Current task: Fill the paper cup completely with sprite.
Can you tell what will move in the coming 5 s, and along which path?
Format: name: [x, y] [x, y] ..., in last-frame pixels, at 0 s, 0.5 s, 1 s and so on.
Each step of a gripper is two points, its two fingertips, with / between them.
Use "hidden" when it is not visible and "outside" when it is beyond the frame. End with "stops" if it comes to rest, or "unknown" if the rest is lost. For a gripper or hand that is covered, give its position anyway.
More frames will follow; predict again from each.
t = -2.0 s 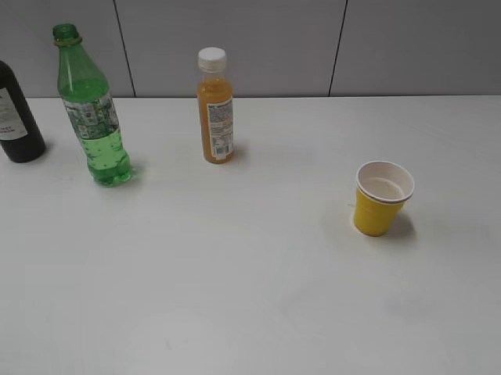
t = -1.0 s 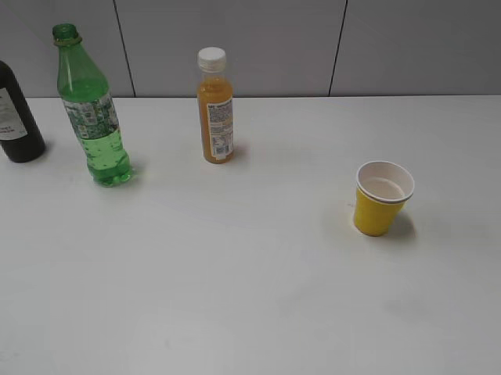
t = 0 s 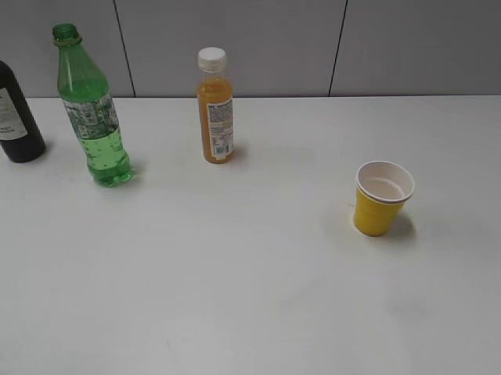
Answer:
robot's right gripper: outside outside [473, 91]/outside [428, 187]/[475, 175] [410, 229]/[455, 222] [406, 232]/[451, 227] [389, 255]/[432, 246] [376, 240]/[416, 229] [365, 232]/[401, 219] [359, 214]/[394, 202] [347, 208]/[380, 194]

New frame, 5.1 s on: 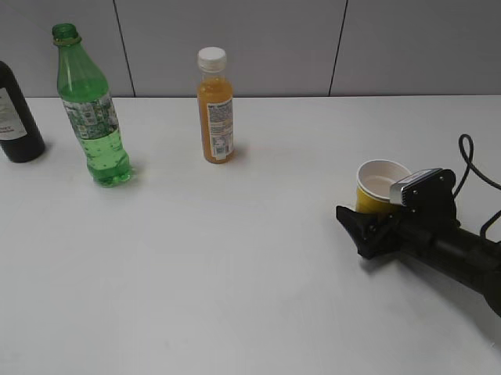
yellow paper cup: [383, 196] [381, 192] [380, 185] [365, 163] [306, 184] [232, 216] [207, 226] [213, 224] stops
robot's right gripper: [347, 207]/[379, 193] [350, 203]/[376, 193] [353, 190]/[378, 179] [336, 174]/[359, 159] [248, 195]/[264, 171] [190, 232]/[199, 202] [176, 250]/[183, 219] [179, 246]/[194, 207] [208, 253]/[225, 211] [266, 217]/[290, 184] [338, 136]/[380, 116]

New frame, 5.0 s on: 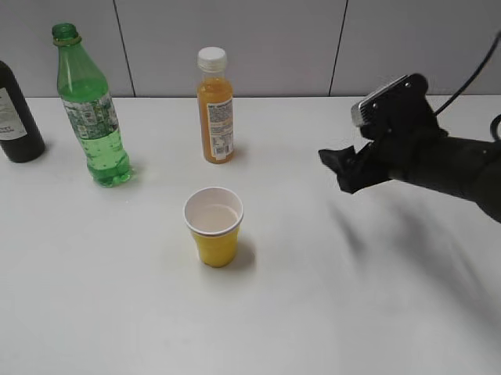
robot's right gripper: [331, 141]/[371, 120] [399, 87]/[447, 84] [435, 53]/[480, 56] [471, 78]/outside [485, 103]/outside outside outside outside outside stops

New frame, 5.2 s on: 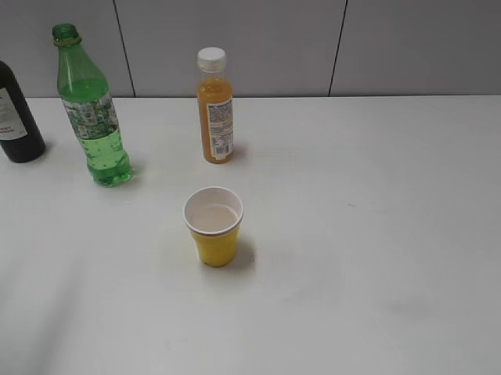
green Sprite bottle: [92, 112] [92, 112] [92, 112] [92, 112] [92, 112] [95, 109] [98, 106] [98, 104] [97, 103] [97, 102] [63, 104]
robot's left gripper: outside outside/[27, 39] [11, 67]/[60, 76] [30, 111]/[77, 123] [49, 121]/[96, 131] [66, 115]/[111, 123] [83, 109]/[126, 117] [91, 101]/[131, 108] [96, 101]/[133, 108] [100, 101]/[128, 106] [64, 104]/[96, 109]

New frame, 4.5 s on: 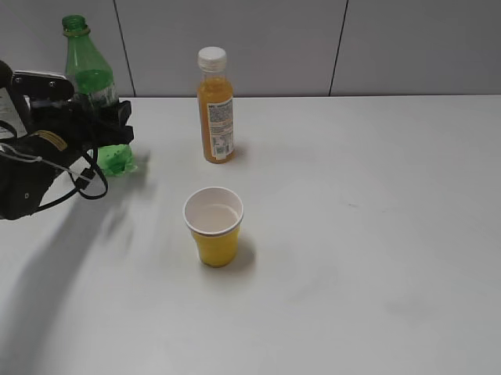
green Sprite bottle: [99, 102] [64, 104] [52, 111] [61, 124] [64, 131] [65, 135] [58, 139] [68, 146] [71, 150] [73, 153] [75, 156]
robot's left gripper: [100, 101]/[128, 106] [67, 104]/[99, 109] [43, 106]/[82, 116] [55, 125]/[95, 141] [51, 114]/[88, 139] [52, 111]/[82, 143] [40, 114]/[70, 145] [61, 126]/[88, 158] [66, 125]/[87, 159] [69, 125]/[86, 159] [71, 125]/[84, 160]

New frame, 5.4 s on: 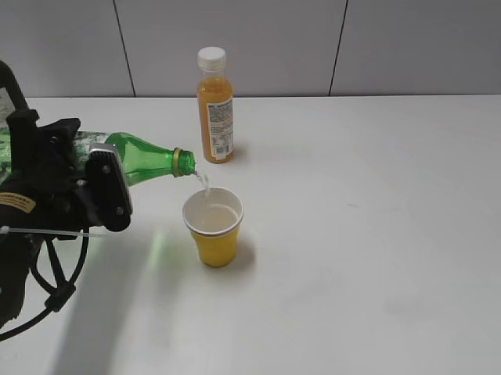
green Sprite bottle: [76, 156] [76, 156] [77, 156] [77, 156] [76, 156] [76, 156] [76, 156] [77, 156] [77, 154] [78, 145] [81, 135]
robot's left gripper: [73, 124]/[83, 160] [74, 124]/[84, 159] [74, 124]/[84, 159] [74, 124]/[84, 159] [74, 123]/[83, 158] [74, 123]/[83, 158] [74, 123]/[82, 158] [74, 123]/[81, 158] [71, 122]/[84, 157] [71, 124]/[105, 152] [72, 131]/[113, 144]

